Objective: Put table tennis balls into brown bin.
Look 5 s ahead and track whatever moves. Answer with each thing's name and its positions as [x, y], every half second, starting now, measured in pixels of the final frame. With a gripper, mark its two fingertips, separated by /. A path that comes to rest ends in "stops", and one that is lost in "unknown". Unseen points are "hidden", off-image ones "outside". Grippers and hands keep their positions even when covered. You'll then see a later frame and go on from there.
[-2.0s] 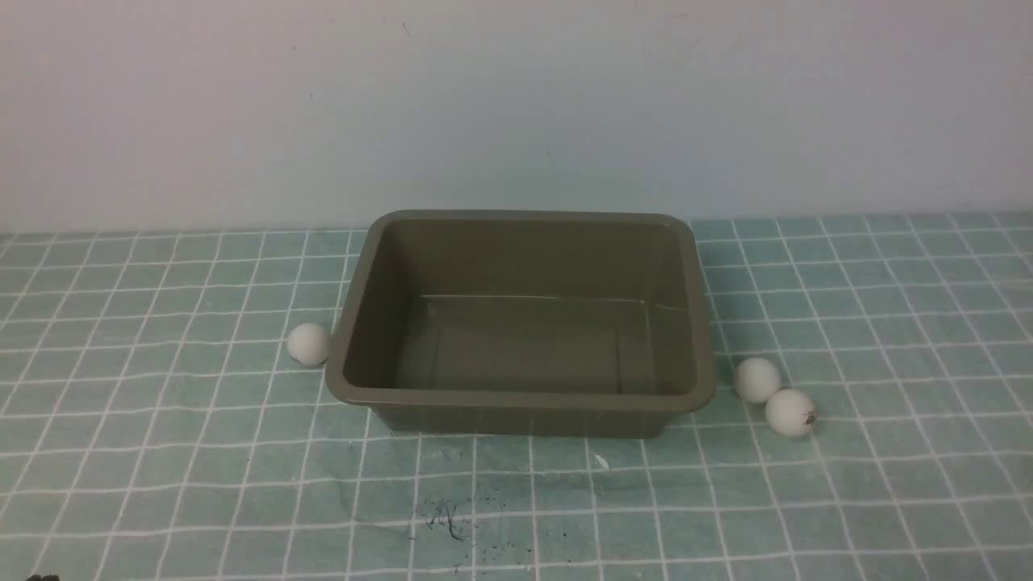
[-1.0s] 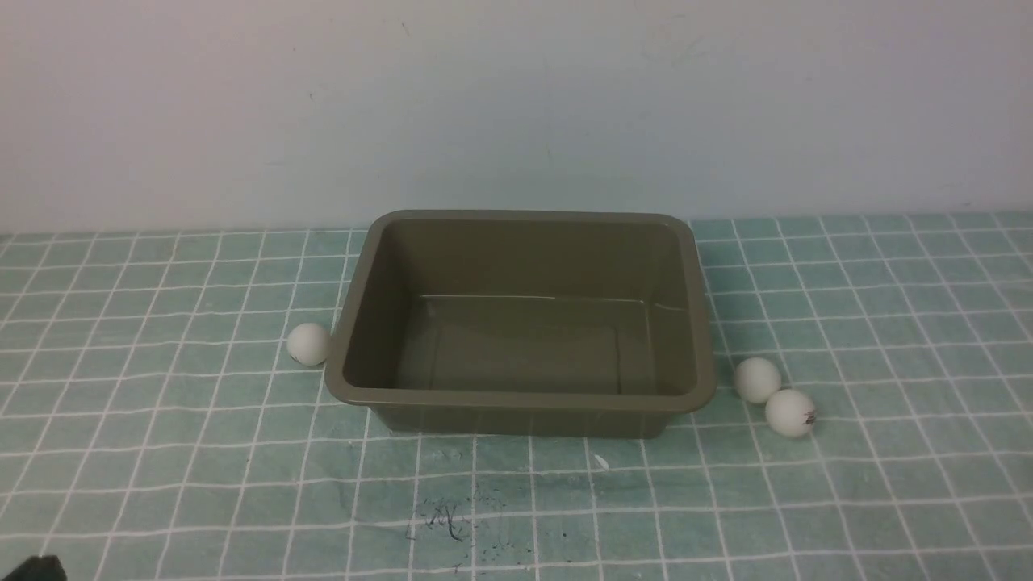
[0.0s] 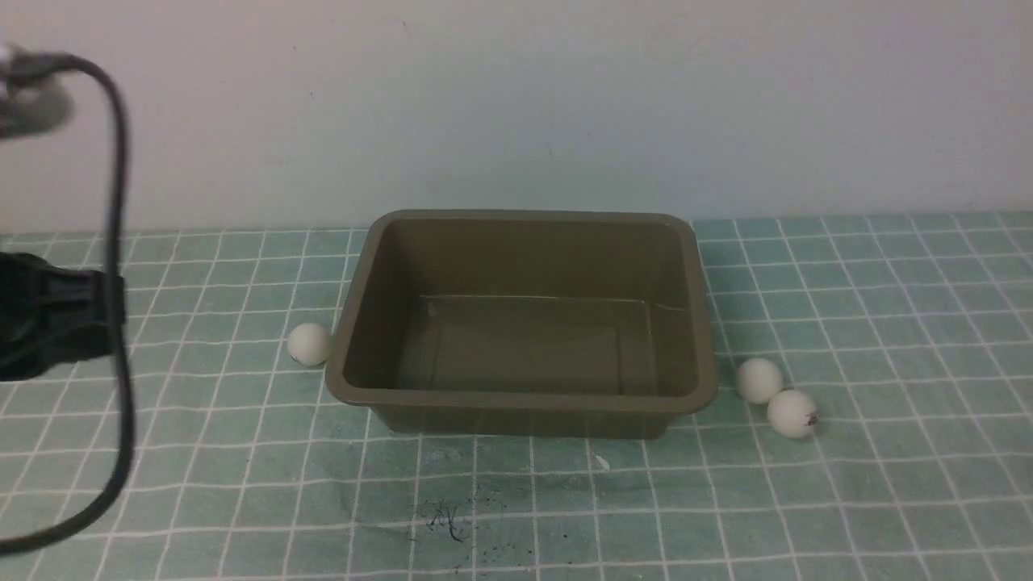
white table tennis ball: [308, 344] [308, 344] [303, 344] [302, 339] [392, 300] [412, 328] [416, 364] [420, 358] stops
white table tennis ball with logo: [791, 413] [791, 413] [791, 413] [791, 413] [791, 413] [788, 387] [755, 359] [609, 345] [534, 295] [502, 302] [471, 300]
white table tennis ball: [757, 381] [757, 381] [757, 381] [757, 381] [757, 381] [747, 371] [737, 361] [735, 356] [734, 355] [741, 353] [634, 268]
robot's left gripper: [84, 326]/[84, 326] [233, 305]/[233, 305] [283, 315]/[327, 317] [259, 333]/[295, 338] [387, 255]/[421, 261] [354, 173]/[361, 175] [179, 201]/[179, 201] [191, 360]/[191, 360] stops
robot's right gripper: outside outside outside [1006, 355]/[1007, 356] [814, 378]/[864, 375] [765, 405]/[815, 403] [710, 311]/[751, 311] [667, 241]/[727, 235] [746, 317]/[801, 318] [722, 364]/[759, 365] [622, 275]/[658, 271]

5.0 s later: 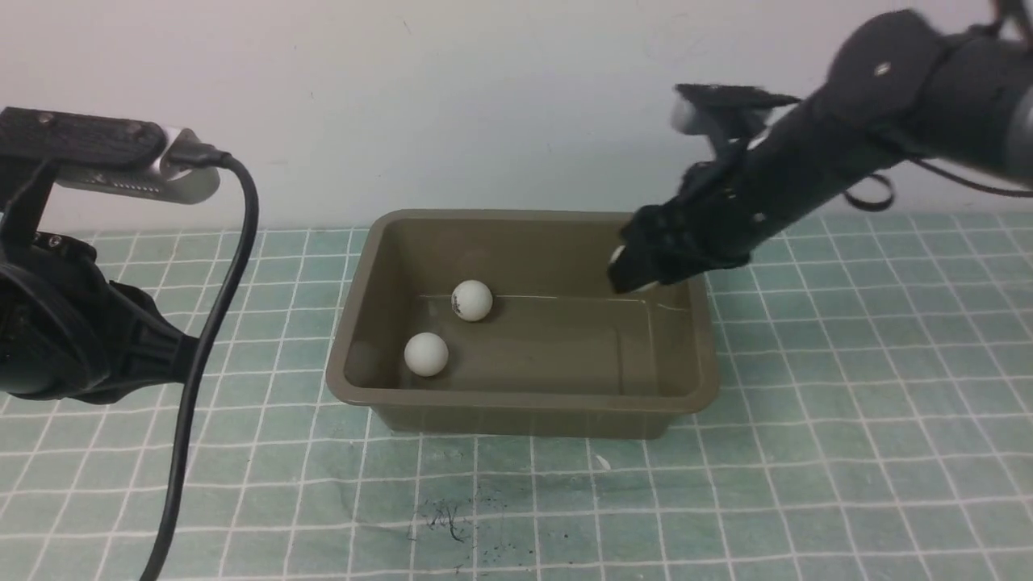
white table tennis ball with logo: [471, 300] [480, 300] [491, 300] stops
white table tennis ball: [634, 268] [589, 299] [547, 322] [534, 322] [537, 331] [542, 334] [545, 337] stops
robot's left gripper: [185, 358]/[185, 358] [183, 358]/[183, 358] [192, 355]/[192, 355] [33, 368]/[33, 368] outside outside outside stops
robot's right gripper: [622, 275]/[658, 271] [777, 146]/[790, 144] outside outside outside outside outside outside outside outside outside

